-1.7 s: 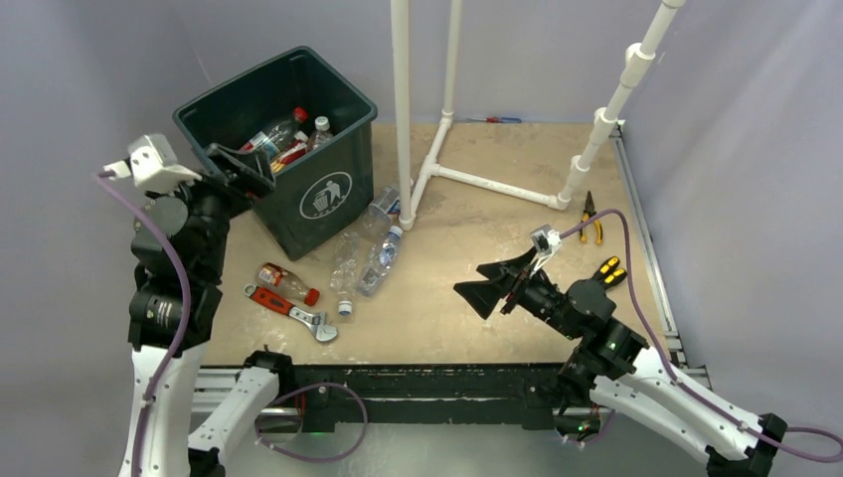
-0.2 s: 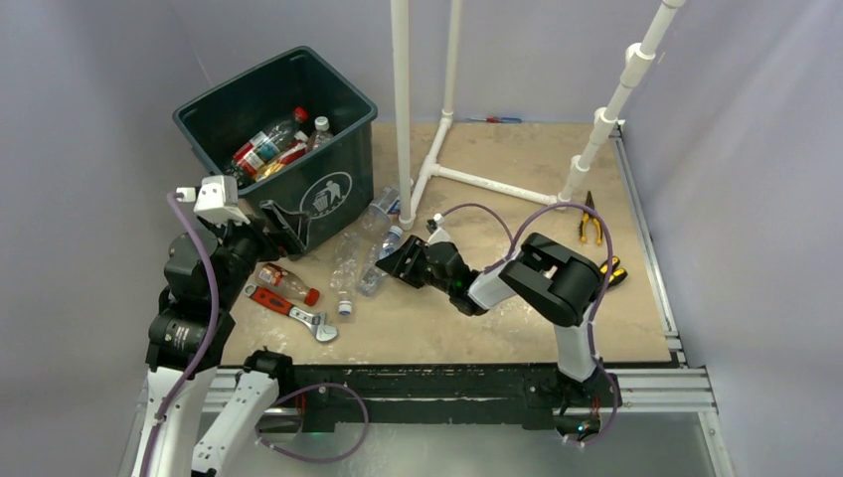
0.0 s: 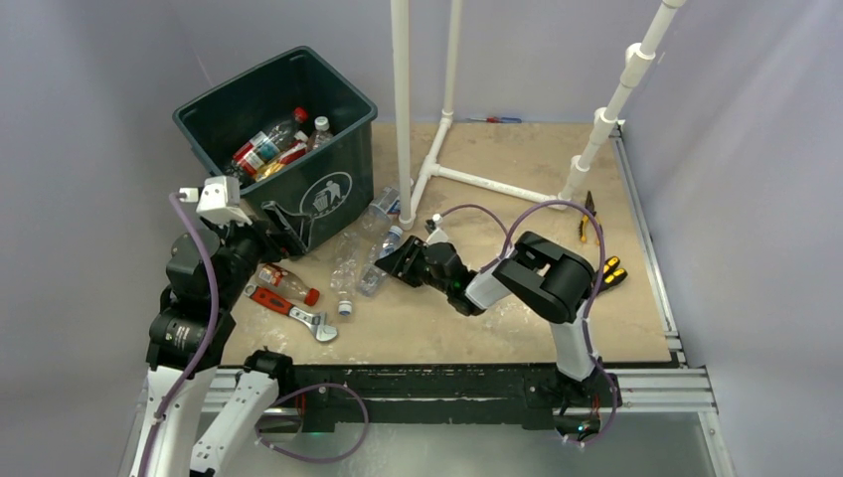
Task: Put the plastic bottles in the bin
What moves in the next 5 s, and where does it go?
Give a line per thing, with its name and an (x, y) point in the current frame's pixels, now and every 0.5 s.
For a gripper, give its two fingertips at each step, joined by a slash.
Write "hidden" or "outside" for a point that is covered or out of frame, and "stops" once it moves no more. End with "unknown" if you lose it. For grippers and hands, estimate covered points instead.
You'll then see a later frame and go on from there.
clear bottle with blue label: (379, 261) (393, 269) (420, 267) (449, 266) (453, 281) (452, 300) (450, 315) (441, 325) (435, 309) (439, 282) (429, 257)
robot's left gripper: (271, 219)/(311, 215) (298, 225)/(331, 221) (308, 216)/(340, 214) (348, 206)/(383, 212) (407, 248)/(439, 277) (404, 272)/(422, 310) (427, 279)/(440, 320) (449, 306)/(452, 323) (442, 293)/(445, 311) (442, 257)/(452, 270) (424, 238)/(437, 246)
robot's right gripper: (376, 263)/(387, 268) (388, 275)/(388, 275) (421, 274)/(421, 274) (455, 275)/(455, 275) (454, 283)/(455, 282) (455, 309)/(456, 308) (452, 320)/(452, 319) (445, 330)/(445, 329) (446, 349)/(442, 309) (447, 303)/(457, 268) (432, 296)/(446, 266)

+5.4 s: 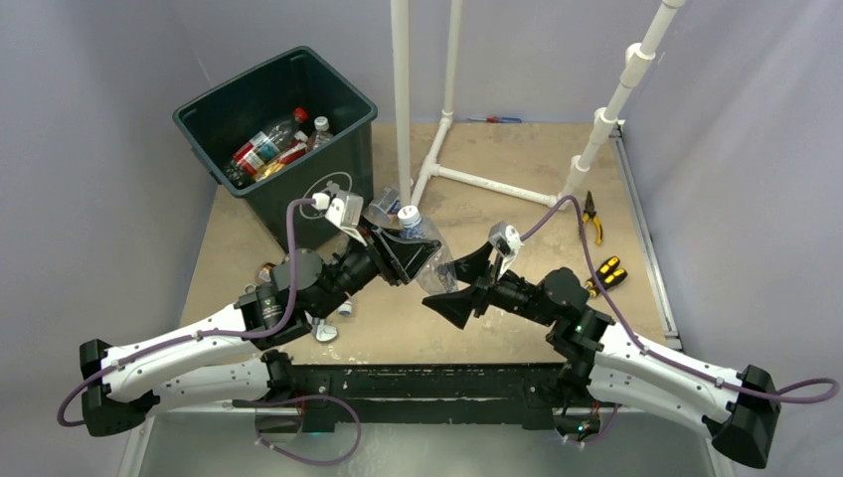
clear bottle with blue label: (428, 252) (427, 252) (432, 260) (436, 268) (433, 268) (431, 269) (319, 183) hidden hidden hidden hidden
robot's left gripper: (425, 233)/(438, 240) (422, 234)/(443, 249) (403, 207)/(423, 225) (429, 224)/(447, 240) (429, 226)/(443, 239) (432, 229)/(442, 237) (296, 148)/(313, 151) (269, 37)/(292, 34) (213, 58)/(230, 52) (232, 103)/(245, 96) (250, 94)/(264, 88)
robot's right gripper: (424, 297)/(436, 268) (429, 287)/(434, 272) (436, 297)/(440, 281) (437, 297)/(441, 281) (438, 297)/(442, 280) (436, 302)/(444, 275) (457, 305)/(469, 268) (447, 312)/(461, 282) (449, 321)/(459, 291) stops

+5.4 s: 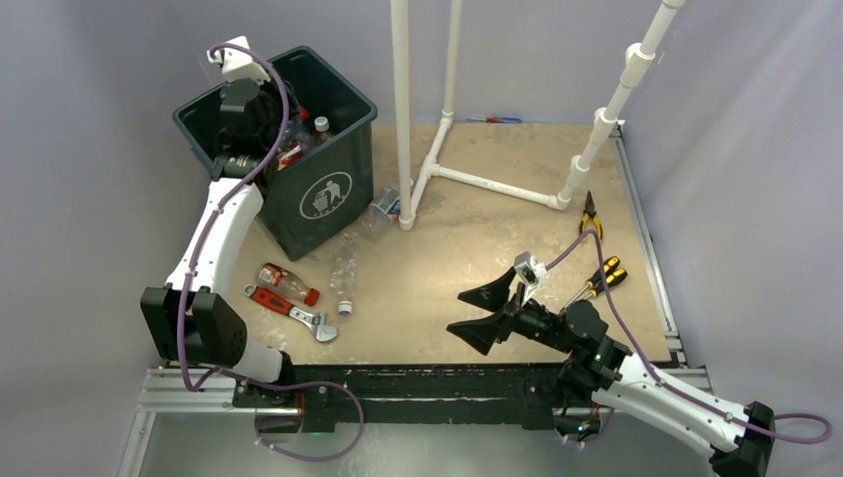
robot's left gripper: (274, 90)/(288, 86) (287, 97)/(300, 93) (285, 103)/(301, 102) (278, 103)/(293, 101) (258, 107)/(296, 97) (241, 94)/(290, 79) (272, 119)/(316, 109) (331, 188)/(379, 194) (328, 268)/(372, 274) (334, 281)/(373, 276) (334, 287)/(367, 280)

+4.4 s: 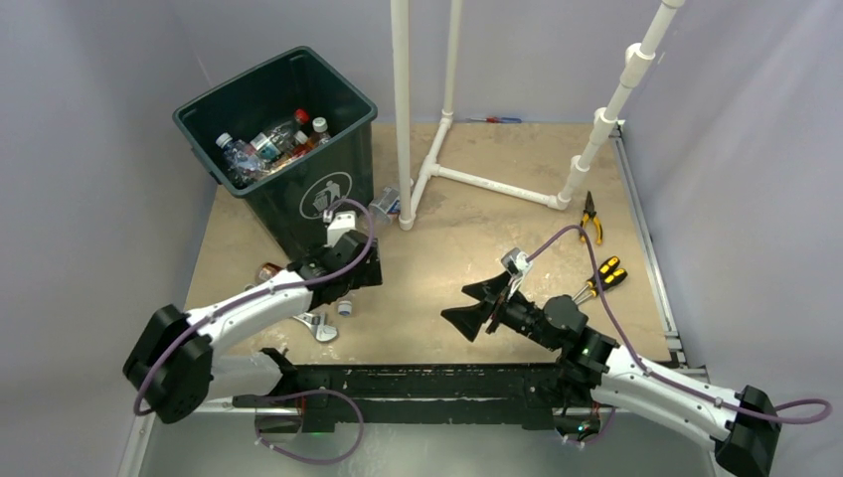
clear unlabeled bottle: (345, 273) (345, 273) (358, 273) (374, 266) (391, 260) (400, 256) (402, 254) (402, 253) (399, 253) (406, 248) (424, 238)
robot's left gripper: (332, 275)/(372, 271) (331, 287)/(367, 280) (348, 288)/(367, 283) (395, 284)/(407, 282) (405, 271)/(411, 271) (409, 271)/(413, 273) (411, 267)/(413, 272) (409, 263)/(410, 269) (409, 266)/(410, 273) (391, 254)/(400, 268) (349, 185)/(387, 204)
robot's right gripper: (442, 311)/(461, 289) (443, 309)/(462, 287) (442, 312)/(460, 289) (431, 327)/(444, 306) (431, 316)/(437, 295) (417, 317)/(421, 295) (408, 311)/(412, 289) (400, 310)/(403, 294) (396, 307)/(396, 300) (419, 298)/(421, 290) (425, 269)/(435, 262)

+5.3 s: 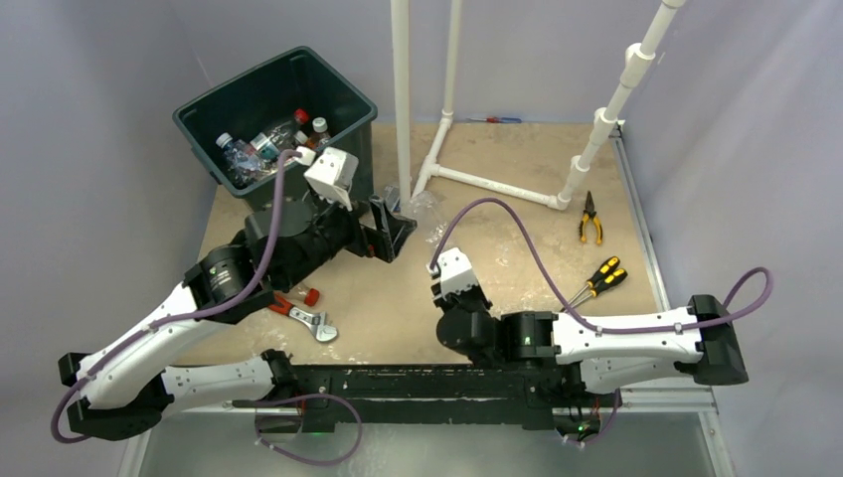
clear unlabeled bottle: (433, 232) (443, 279) (449, 274) (447, 276) (447, 277) (417, 244) (383, 208) (377, 209) (370, 209) (381, 208) (398, 212)
robot's left gripper: (371, 203)/(413, 221) (373, 210)/(413, 229) (389, 222)/(427, 244) (417, 233)/(443, 252) (429, 244)/(442, 255) (394, 220)/(409, 228) (316, 176)/(332, 179) (312, 187)/(318, 190) (320, 198)/(317, 203) (334, 197)/(329, 203) (354, 202)/(348, 208)
robot's right gripper: (446, 280)/(457, 274) (451, 308)/(462, 302) (459, 309)/(472, 303) (458, 315)/(470, 309) (459, 317)/(471, 310) (443, 334)/(479, 311) (432, 292)/(471, 264) (424, 270)/(437, 232) (434, 251)/(438, 218) (425, 242)/(429, 198) (380, 229)/(392, 191)

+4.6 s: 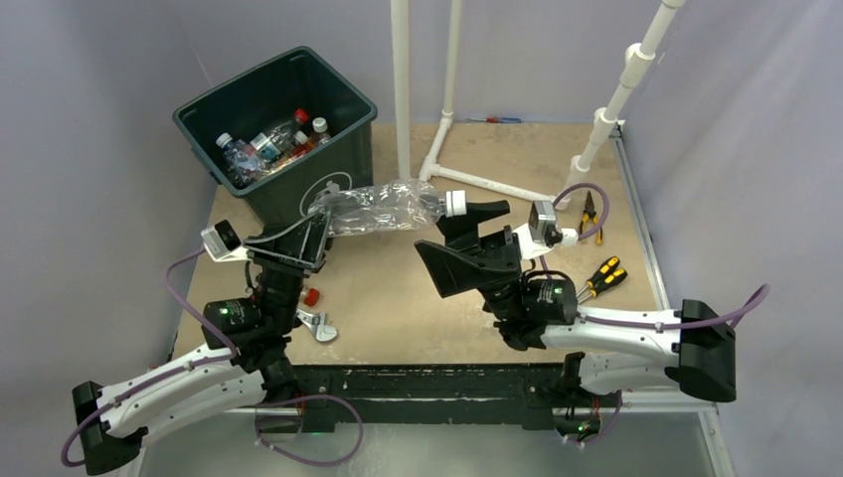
clear unlabeled bottle: (385, 208) (401, 213) (417, 217) (442, 237) (462, 263) (453, 304) (447, 330) (450, 326) (447, 320) stops
robot's left gripper: (337, 198)/(332, 203) (359, 204)/(352, 210) (369, 208)/(363, 215) (360, 209)/(348, 222) (335, 162)/(355, 182) (421, 212)/(434, 263) (466, 244)/(465, 289) (453, 264)/(448, 313) (463, 263)/(458, 309) (468, 268)/(463, 309) (469, 274)/(467, 299)
robot's right gripper: (419, 239)/(424, 195) (376, 226)/(389, 190) (388, 205)/(394, 191) (393, 209)/(401, 193) (422, 273)/(429, 251) (425, 339)/(424, 316) (426, 357)/(423, 335) (426, 350)/(423, 327) (423, 346)/(421, 323) (420, 340)/(419, 318) (416, 336)/(416, 314)

